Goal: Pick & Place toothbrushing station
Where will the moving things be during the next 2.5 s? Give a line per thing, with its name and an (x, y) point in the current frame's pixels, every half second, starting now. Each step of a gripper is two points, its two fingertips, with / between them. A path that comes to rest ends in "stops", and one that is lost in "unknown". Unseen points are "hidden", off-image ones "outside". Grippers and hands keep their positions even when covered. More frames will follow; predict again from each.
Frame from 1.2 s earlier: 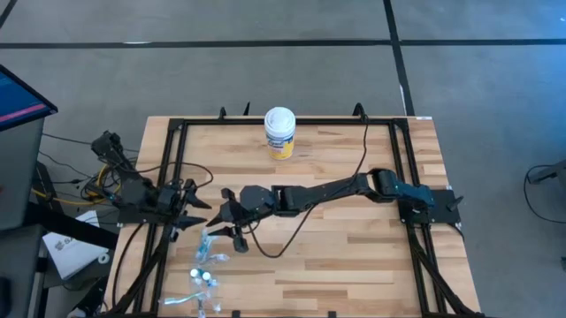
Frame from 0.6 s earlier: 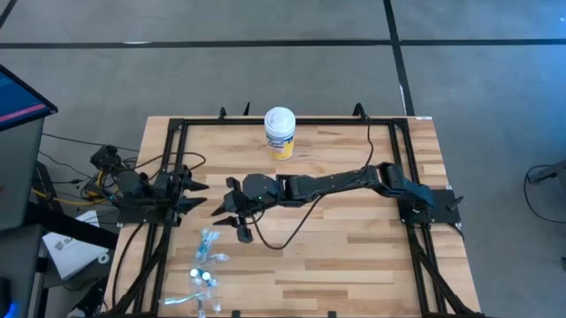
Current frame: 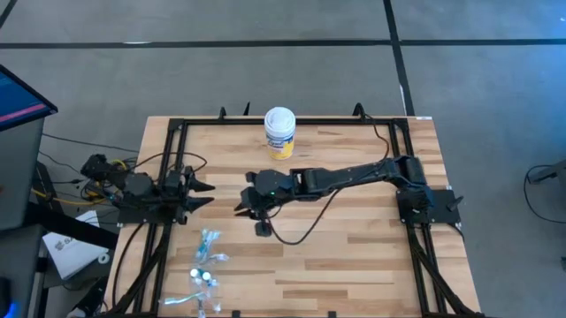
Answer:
robot's right gripper: (233, 214)/(233, 210) (272, 212)/(272, 209) (312, 203)/(312, 201) (335, 193)/(335, 190) (345, 189)/(345, 186) (357, 183)/(357, 180)

